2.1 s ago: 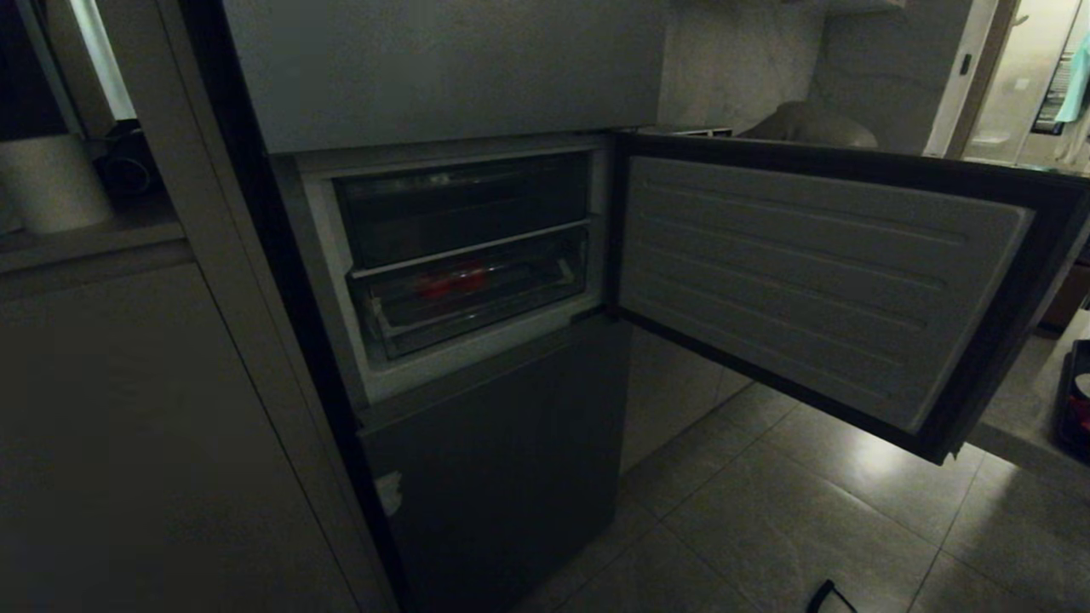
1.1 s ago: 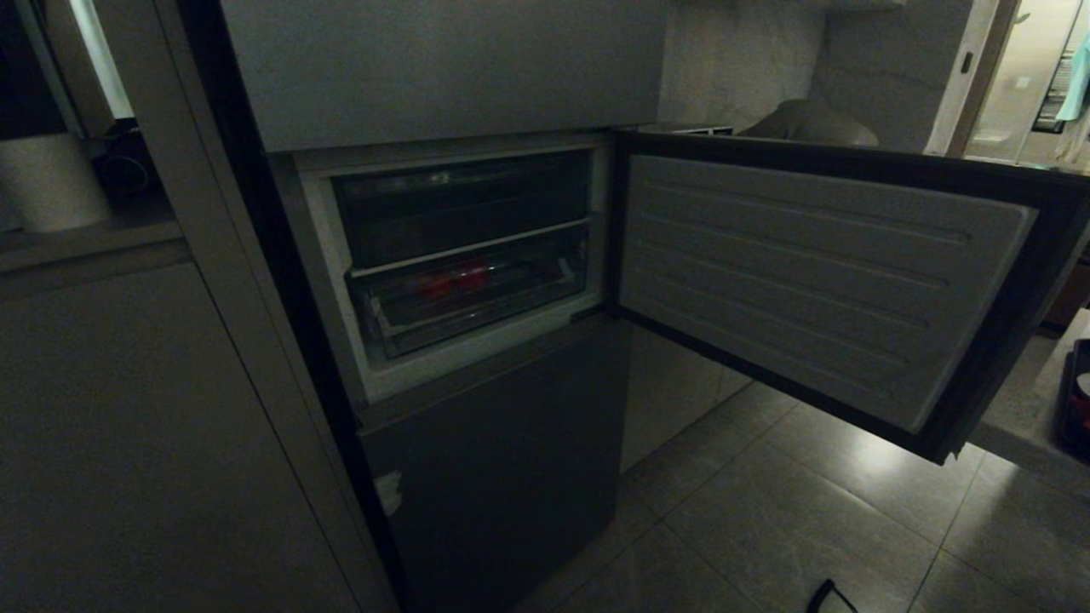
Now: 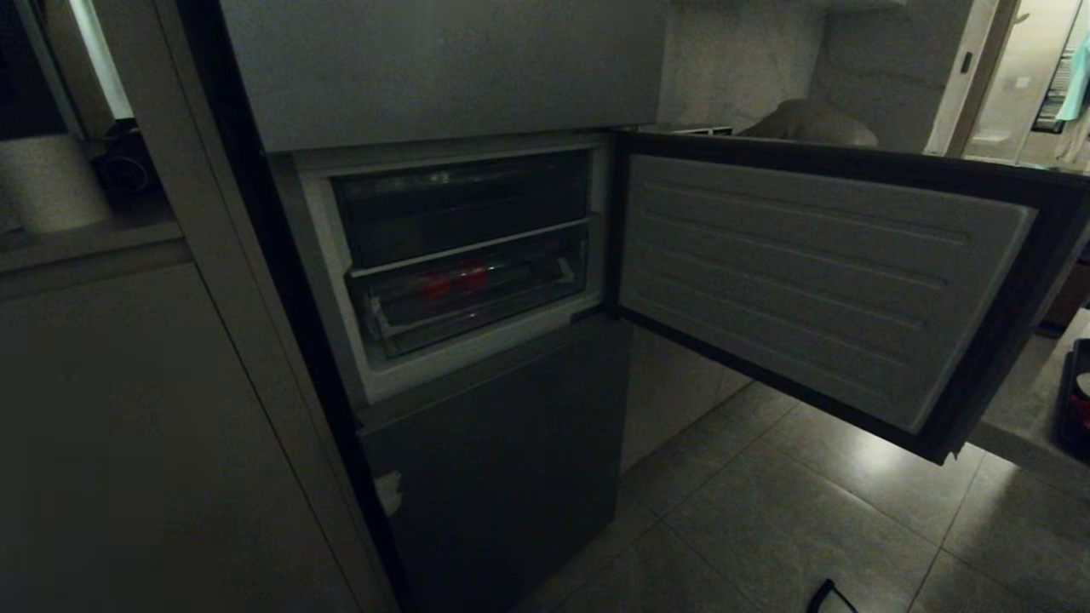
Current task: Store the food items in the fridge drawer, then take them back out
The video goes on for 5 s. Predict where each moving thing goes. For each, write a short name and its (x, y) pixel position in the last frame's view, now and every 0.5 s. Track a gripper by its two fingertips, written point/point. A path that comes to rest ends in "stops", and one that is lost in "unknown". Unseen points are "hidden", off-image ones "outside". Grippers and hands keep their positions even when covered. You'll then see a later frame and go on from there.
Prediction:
gray fridge door: (835, 281) (835, 281) (835, 288) (812, 305) (720, 317) (618, 318) (550, 315) (507, 304) (480, 284) (473, 269) (472, 266)
right gripper: outside outside outside outside (995, 257)/(993, 269) (800, 265)/(798, 276) (624, 262)/(624, 273) (533, 240)/(531, 250) (496, 255)/(492, 263) (495, 270)/(490, 277) (590, 244)/(589, 275)

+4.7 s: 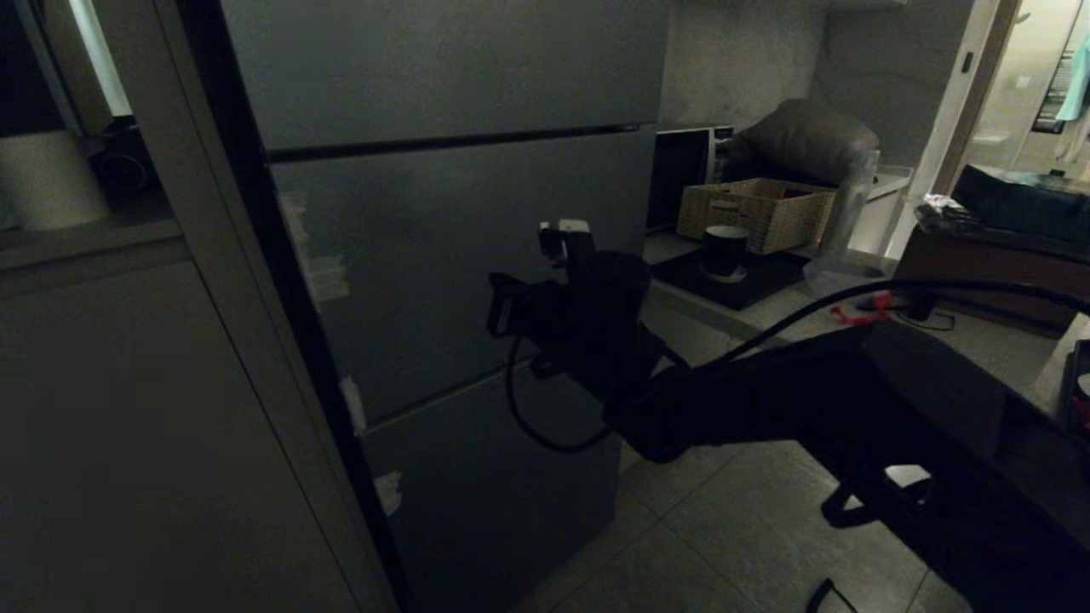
left gripper: outside outside outside outside outside outside (57, 497)/(63, 508) (206, 292)/(211, 304) (237, 221)/(242, 232) (255, 211)/(259, 222) (274, 213)/(277, 224)
right gripper: (496, 272)/(490, 279) (638, 229)/(637, 273) outside outside outside outside outside outside outside outside outside

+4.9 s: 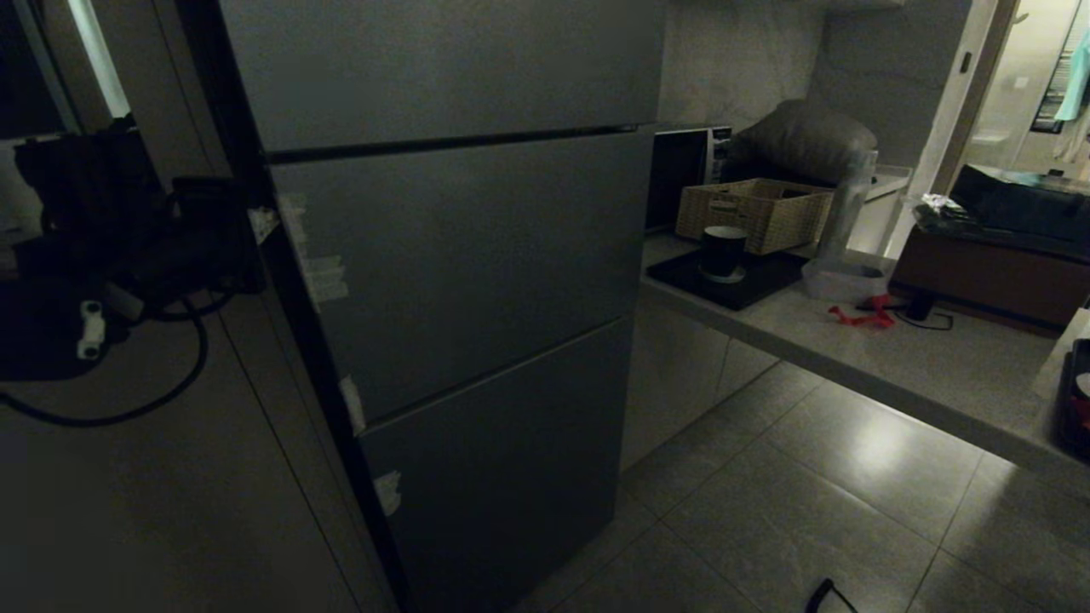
gray fridge door: (472, 266) (472, 266) (476, 272) (525, 293) (580, 317) (782, 313) (833, 290) (834, 285) (834, 289) (833, 293) (878, 299)
left gripper: (272, 213)/(276, 223) (282, 218)/(285, 229) (292, 224)/(297, 236) (293, 259)/(299, 271) (293, 298)/(300, 310) (155, 410)/(162, 421) outside outside outside outside outside

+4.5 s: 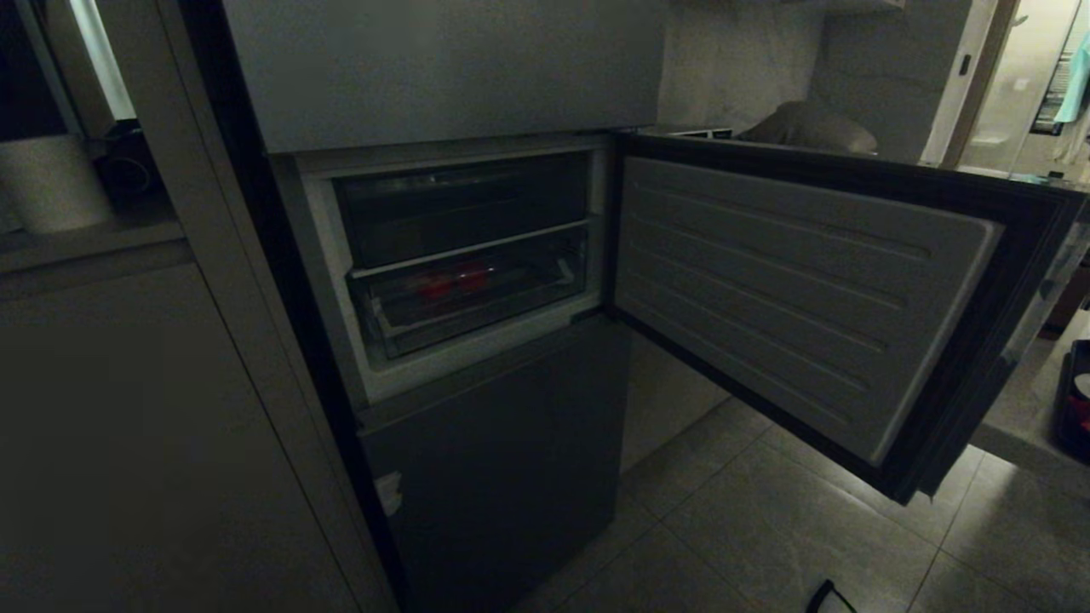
gray fridge door: (833, 293) (882, 299) (930, 306) (1044, 330) (1063, 347) stops
right gripper: outside outside outside outside outside outside (972, 380)/(971, 388) (961, 343)/(955, 350) (1009, 325)/(1004, 331) (1058, 332)/(1053, 339) (1083, 344)/(1078, 351)

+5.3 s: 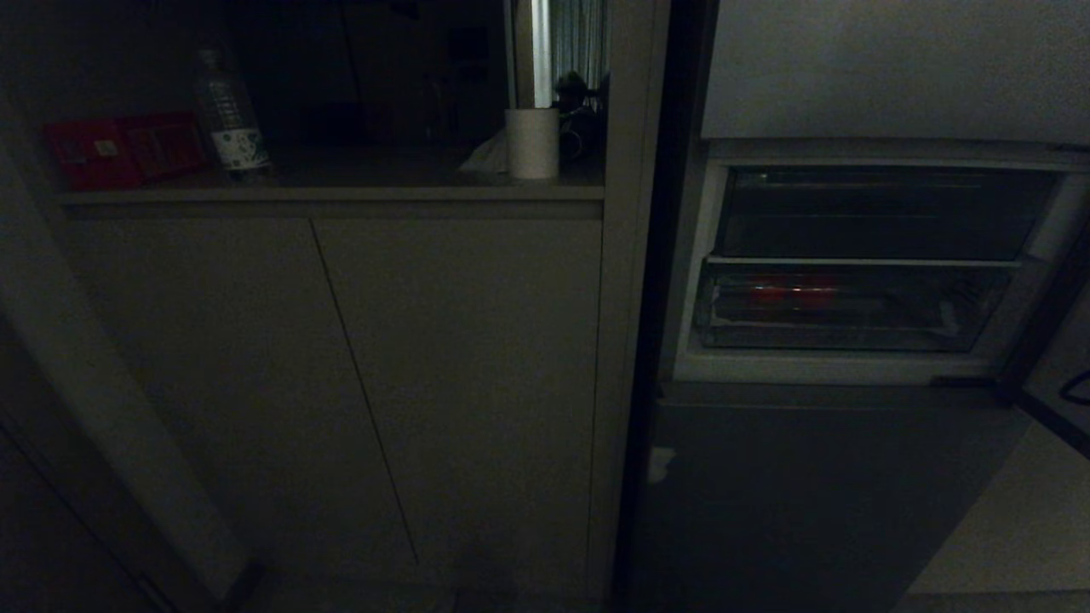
right gripper: outside (1087, 325)/(1081, 334) outside outside outside outside outside outside outside (926, 373)/(923, 380) (828, 359)/(824, 365)

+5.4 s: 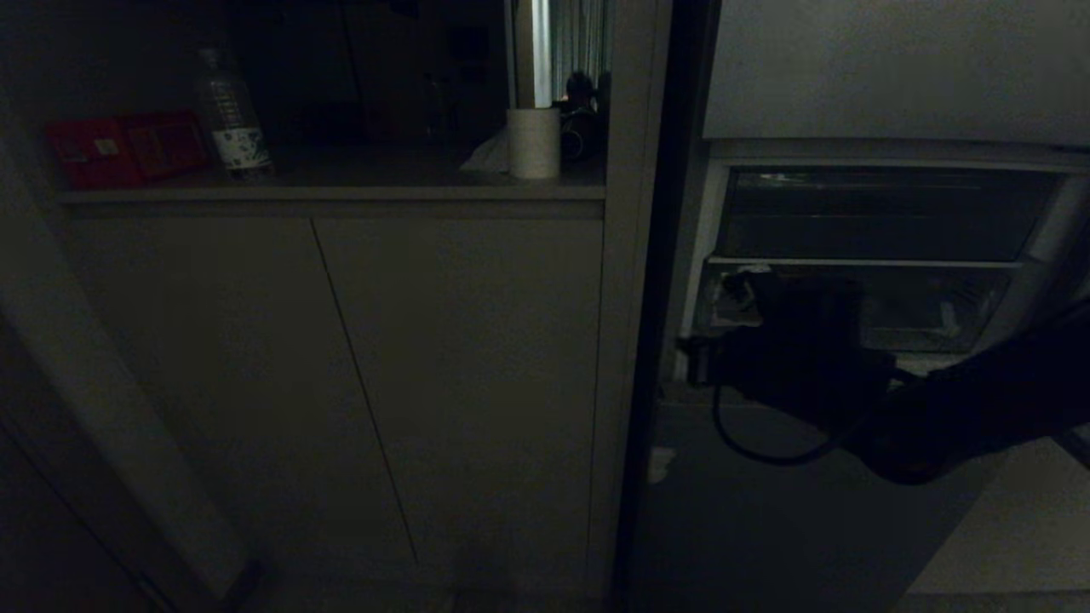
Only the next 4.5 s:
right gripper: (680, 337)/(676, 344) (674, 314)/(669, 321) (690, 315)/(685, 321) (705, 315)/(699, 320) (723, 298)/(717, 304) (725, 295)/(718, 300) (714, 295)/(707, 300) (705, 293)/(698, 298) stops

